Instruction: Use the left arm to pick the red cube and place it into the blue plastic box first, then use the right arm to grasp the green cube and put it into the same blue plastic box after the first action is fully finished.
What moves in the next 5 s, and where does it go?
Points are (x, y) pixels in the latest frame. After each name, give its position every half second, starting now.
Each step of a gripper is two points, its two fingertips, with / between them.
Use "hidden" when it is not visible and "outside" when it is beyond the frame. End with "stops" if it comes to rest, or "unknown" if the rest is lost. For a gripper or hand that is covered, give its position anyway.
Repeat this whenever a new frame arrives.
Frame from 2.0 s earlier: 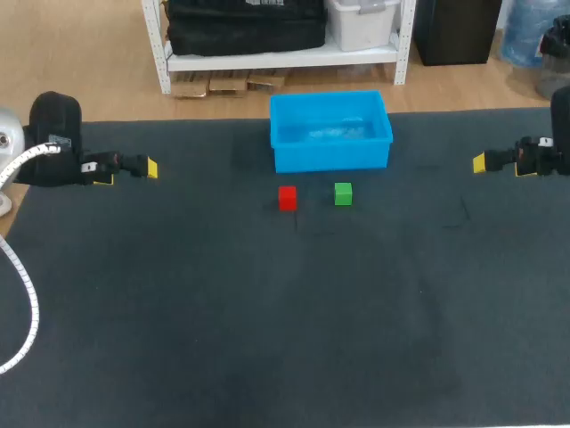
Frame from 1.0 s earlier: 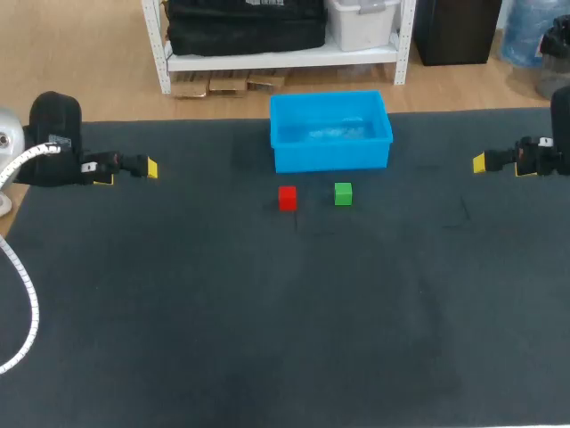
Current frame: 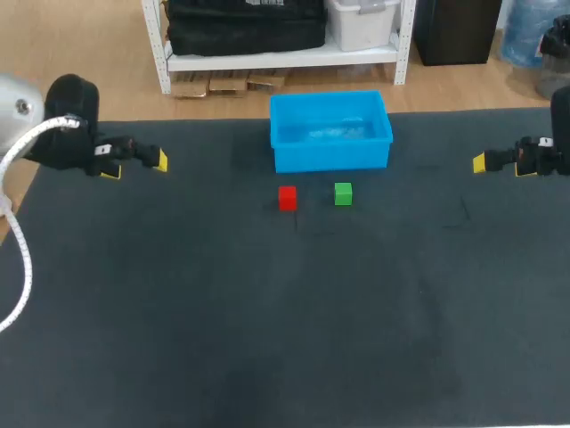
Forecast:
robot's left gripper: (119, 173)/(162, 167) (151, 167)/(198, 160) (190, 169)/(239, 161) (206, 166)/(257, 161) (221, 162)/(272, 159) (232, 163)/(283, 164) (239, 168)/(288, 170) (243, 171)/(292, 171) (248, 177)/(296, 177) (253, 184)/(301, 185) (253, 190)/(300, 191)

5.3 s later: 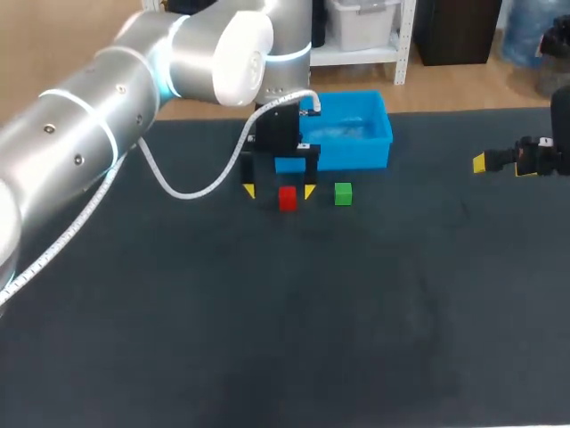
red cube: (288, 198) (288, 198) (288, 198) (287, 198) (285, 199) (283, 199) (278, 193) (275, 183) (271, 168) (271, 149) (275, 128)
robot's left gripper: (253, 194)/(300, 196) (254, 199)/(300, 200) (254, 202)/(300, 203) (254, 203)/(300, 204) (255, 205)/(301, 206) (267, 206)/(287, 207) (268, 206)/(284, 206) (264, 192)/(280, 192) (261, 177)/(277, 178) (259, 160)/(276, 162) (266, 136)/(282, 137)

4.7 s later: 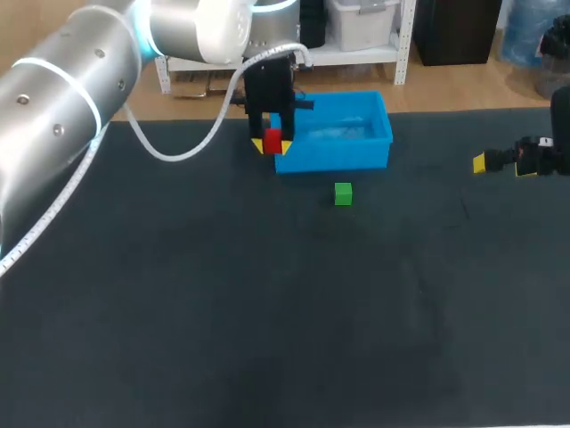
red cube: (273, 141) (276, 120) (278, 104) (285, 90) (291, 85) (295, 86) (298, 87) (299, 100) (300, 143) stops
robot's left gripper: (263, 150)/(279, 152) (265, 129)/(282, 131) (269, 111)/(285, 113) (277, 98)/(292, 101) (284, 92)/(300, 95) (286, 94)/(301, 97) (290, 94)/(305, 98) (288, 96)/(309, 102) (273, 99)/(316, 108) (258, 99)/(302, 104) (245, 98)/(289, 99)

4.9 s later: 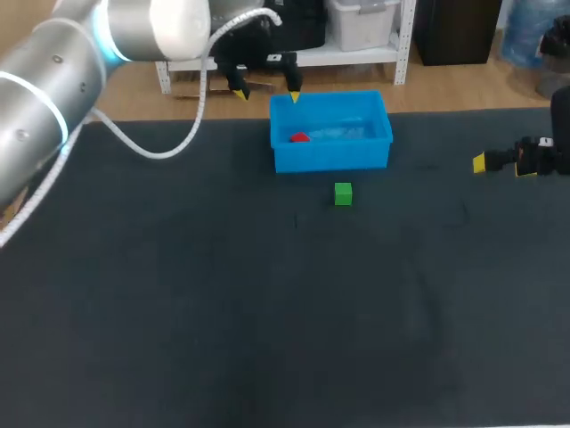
robot's left gripper: (247, 97)/(291, 99) (226, 106)/(270, 105) (210, 116)/(253, 114) (186, 124)/(229, 123) (167, 129)/(207, 128) (156, 135)/(192, 137) (152, 142)/(185, 146) (162, 139)/(195, 144) (170, 143)/(203, 148) stops

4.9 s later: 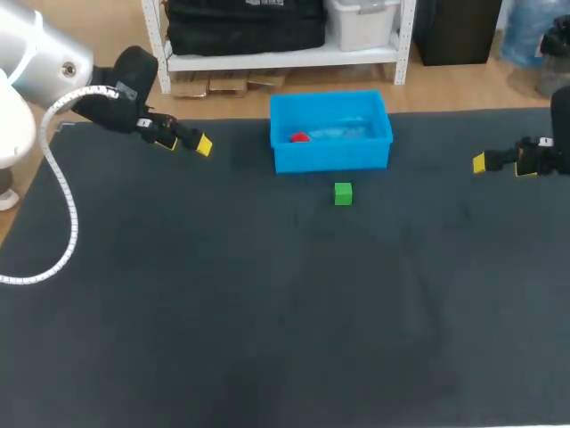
robot's right gripper: (476, 169)/(516, 171) (467, 177)/(508, 175) (440, 177)/(483, 173) (420, 181)/(466, 174) (413, 183)/(463, 174) (404, 181)/(457, 174) (400, 180)/(454, 177) (393, 181)/(446, 178) (375, 180)/(426, 177) (353, 183)/(403, 180) (338, 190)/(387, 186)

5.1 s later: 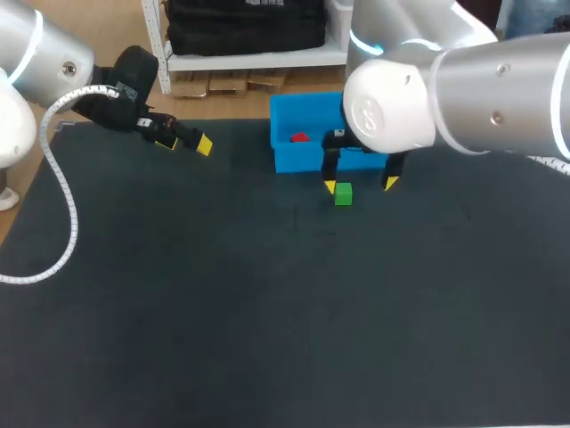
green cube: (343, 193) (343, 193) (343, 193) (343, 193) (343, 193) (343, 193) (343, 193) (343, 193) (343, 193) (346, 185) (349, 176)
robot's right gripper: (334, 192)/(383, 188) (322, 201)/(369, 196) (312, 200)/(358, 195) (315, 196)/(361, 193) (323, 195)/(368, 190) (319, 199)/(364, 195) (316, 204)/(361, 200) (320, 203)/(365, 199) (324, 203)/(359, 200) (332, 201)/(347, 200) (335, 189)/(351, 187)

